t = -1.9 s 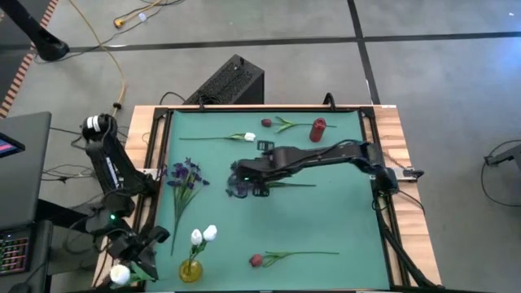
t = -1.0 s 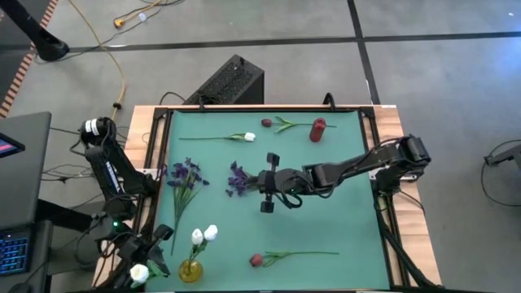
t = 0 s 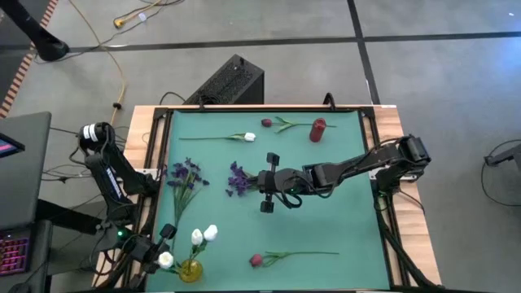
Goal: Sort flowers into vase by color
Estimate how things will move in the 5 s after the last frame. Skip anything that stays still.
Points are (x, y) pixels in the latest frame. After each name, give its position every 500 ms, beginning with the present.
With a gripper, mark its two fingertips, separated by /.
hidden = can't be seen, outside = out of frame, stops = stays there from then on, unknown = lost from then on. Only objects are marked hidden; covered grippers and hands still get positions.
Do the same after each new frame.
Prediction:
white tulip: (175, 266) (182, 258) (189, 251) (192, 247) (192, 247) (192, 247) (192, 247) (194, 250) (197, 253) (198, 257) (197, 258)
robot's left gripper: (180, 270)/(178, 274) (182, 257)/(176, 267) (183, 242)/(178, 251) (196, 197)/(195, 207) (205, 156)/(207, 164) (207, 140)/(210, 147) (216, 139)/(217, 146) (215, 138)/(216, 144) (211, 137)/(213, 143) (209, 141)/(209, 144) (209, 142)/(209, 142)
robot's right gripper: (247, 181)/(247, 180) (247, 181)/(247, 180) (247, 181)/(247, 180) (248, 183)/(248, 182) (262, 202)/(262, 201) (273, 229)/(273, 228) (269, 243)/(269, 242) stops

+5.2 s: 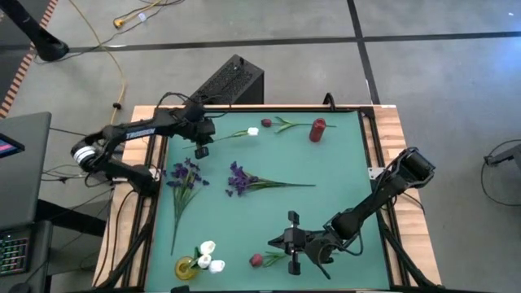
white tulip: (226, 138) (214, 150) (201, 162) (185, 174) (158, 187) (136, 234) (142, 250) (152, 261) (163, 273) (172, 279) (174, 267)
robot's left gripper: (213, 142)/(213, 142) (221, 142)/(221, 142) (220, 159)/(220, 159) (204, 177)/(204, 177) (183, 199)/(183, 199) (158, 246)/(158, 246) (162, 258)/(162, 258) (167, 276)/(167, 276) (173, 281)/(173, 281) (179, 278)/(179, 278) (180, 266)/(180, 266)
robot's right gripper: (269, 245)/(269, 244) (269, 245)/(269, 244) (268, 245)/(269, 243) (268, 244)/(268, 243) (268, 244)/(268, 243) (268, 244)/(268, 243) (266, 240)/(267, 239) (260, 225)/(261, 224) stops

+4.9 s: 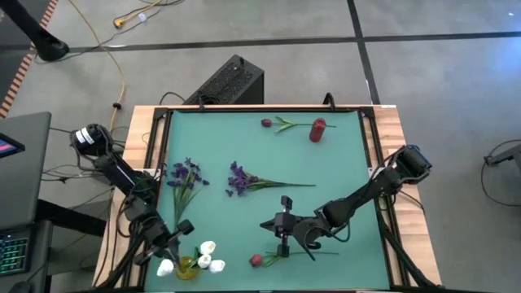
white tulip: (197, 258) (197, 258) (198, 257) (198, 261) (199, 267) (199, 272) stops
white tulip: (173, 267) (176, 267) (179, 267) (183, 266) (186, 266) stops
robot's left gripper: (179, 268)/(179, 268) (182, 266)/(182, 266) (184, 266)/(184, 266) (185, 266)/(185, 266) (186, 265)/(185, 266) (187, 264)/(186, 265) (188, 263)/(185, 265) (187, 255)/(181, 261) (205, 217)/(202, 225) (218, 187)/(217, 194) (218, 175)/(219, 182)
robot's right gripper: (260, 227)/(261, 226) (260, 227)/(261, 226) (261, 229)/(261, 228) (261, 231)/(261, 230) (261, 234)/(261, 233) (261, 234)/(261, 233) (260, 232)/(260, 231) (260, 231)/(260, 230) (259, 221)/(259, 220) (272, 201)/(272, 200) (283, 190)/(283, 188)

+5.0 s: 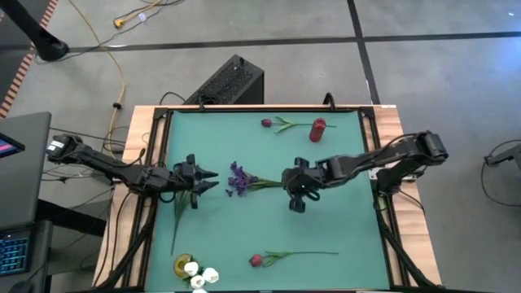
purple flower bunch: (262, 181) (262, 181) (262, 181) (269, 163) (288, 117) (308, 85) (321, 76) (319, 78) (313, 80) (312, 84) (313, 90)
robot's right gripper: (283, 190)/(283, 188) (282, 189)/(284, 180) (285, 188)/(288, 179) (285, 185)/(285, 184) (287, 153)/(287, 152) (314, 103)/(315, 103) (320, 101)/(321, 101) (318, 102)/(318, 102) (316, 105)/(316, 105) (315, 108)/(318, 106) (316, 115)/(324, 109)

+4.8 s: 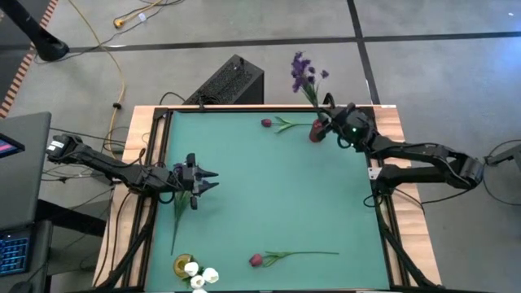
purple flower bunch: (311, 87) (315, 93) (319, 100) stops
purple flower bunch: (183, 196) (183, 196) (183, 196) (183, 196) (183, 196) (183, 196) (183, 196) (189, 196) (210, 183) (235, 165) (253, 167)
robot's left gripper: (219, 176)/(219, 183) (218, 174)/(219, 181) (218, 174)/(219, 181) (210, 180)/(212, 185) (194, 204)/(199, 208) (175, 210)/(181, 212) (174, 213)/(180, 216) (180, 214)/(184, 217) (195, 199)/(195, 200) (233, 172)/(233, 173) (260, 185)/(260, 185)
robot's right gripper: (316, 111)/(321, 108) (319, 119)/(328, 111) (320, 127)/(328, 118) (310, 156)/(315, 145) (304, 177)/(305, 164) (303, 192)/(303, 178) (304, 193)/(304, 180) (305, 199)/(305, 186) (307, 205)/(306, 192) (302, 201)/(302, 188) (276, 198)/(276, 183)

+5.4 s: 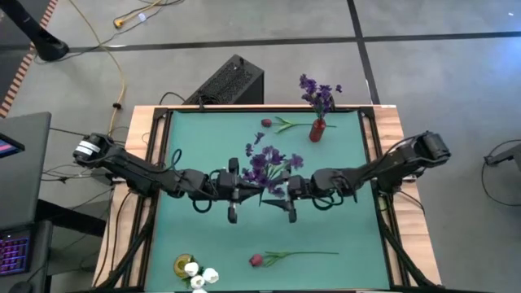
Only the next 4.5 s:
purple flower bunch: (268, 169) (269, 167) (270, 173) (305, 141) (359, 119) (384, 99) (374, 94) (365, 94) (353, 95) (342, 98)
robot's left gripper: (263, 189)/(263, 189) (263, 187)/(263, 187) (263, 186)/(263, 187) (253, 172)/(256, 185) (244, 174)/(246, 187) (237, 178)/(237, 191) (238, 172)/(239, 186) (240, 169)/(240, 182) stops
robot's right gripper: (262, 202)/(261, 186) (259, 197)/(258, 186) (259, 191)/(259, 190) (283, 169)/(284, 168) (332, 136)/(332, 135) (347, 115)/(348, 114) (337, 110)/(338, 110) (333, 111)/(334, 111) (330, 112)/(330, 112) (324, 117)/(325, 117)

